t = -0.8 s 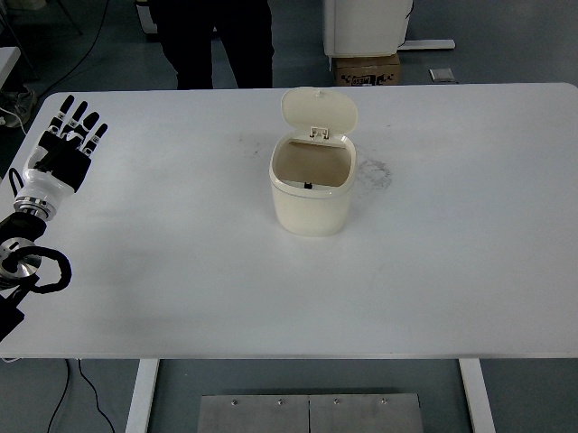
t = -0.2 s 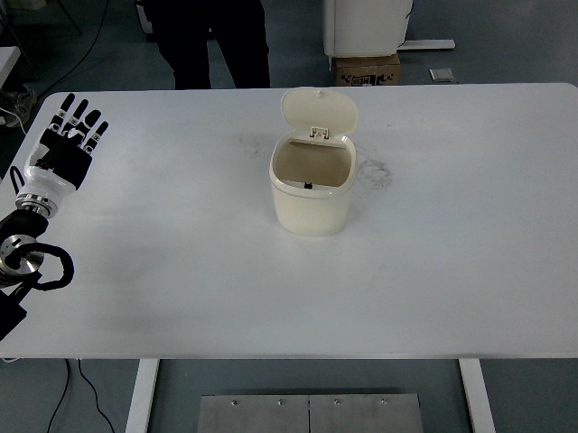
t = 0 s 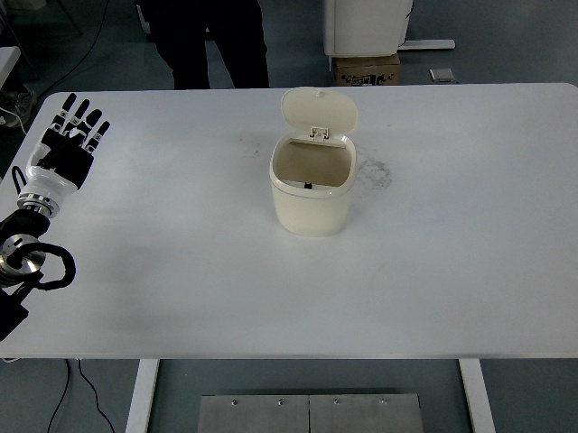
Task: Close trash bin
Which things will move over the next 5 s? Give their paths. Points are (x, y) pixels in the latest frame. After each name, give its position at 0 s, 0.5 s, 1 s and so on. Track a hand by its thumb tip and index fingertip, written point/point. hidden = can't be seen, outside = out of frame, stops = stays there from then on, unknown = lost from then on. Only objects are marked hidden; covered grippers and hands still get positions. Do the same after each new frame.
cream trash bin lid: (319, 111) (319, 111) (319, 111) (319, 111) (319, 111) (319, 111) (319, 111) (319, 111) (319, 111) (318, 115) (317, 124)
black and white robot hand: (99, 111)/(74, 95) (99, 102)/(72, 85) (105, 92)/(76, 73) (141, 66)/(113, 29) (212, 52)/(195, 1) (263, 103)/(281, 35) (283, 119)/(317, 46) (289, 122)/(332, 50) (296, 133)/(346, 61) (303, 153)/(359, 83) (307, 172)/(366, 107)

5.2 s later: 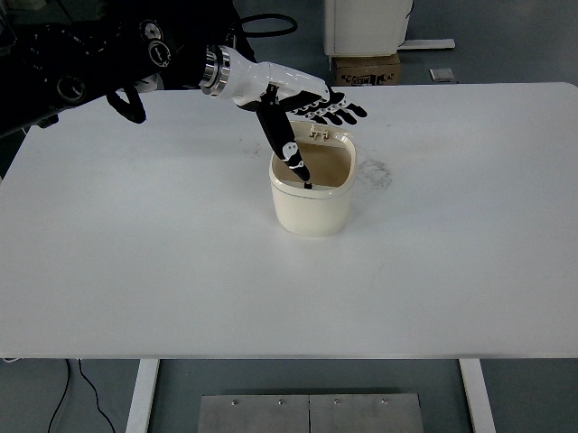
cream trash bin lid: (316, 128) (315, 145) (313, 157) (313, 161) stops
black and white robot hand: (308, 180)/(367, 115) (306, 201)/(365, 141) (302, 216)/(363, 159) (299, 222)/(360, 166) (300, 219)/(359, 162) (302, 176)/(354, 113) (278, 95)/(304, 37) (210, 46)/(210, 9) (114, 48)/(95, 24) (69, 85)/(56, 73) (70, 93)/(47, 81)

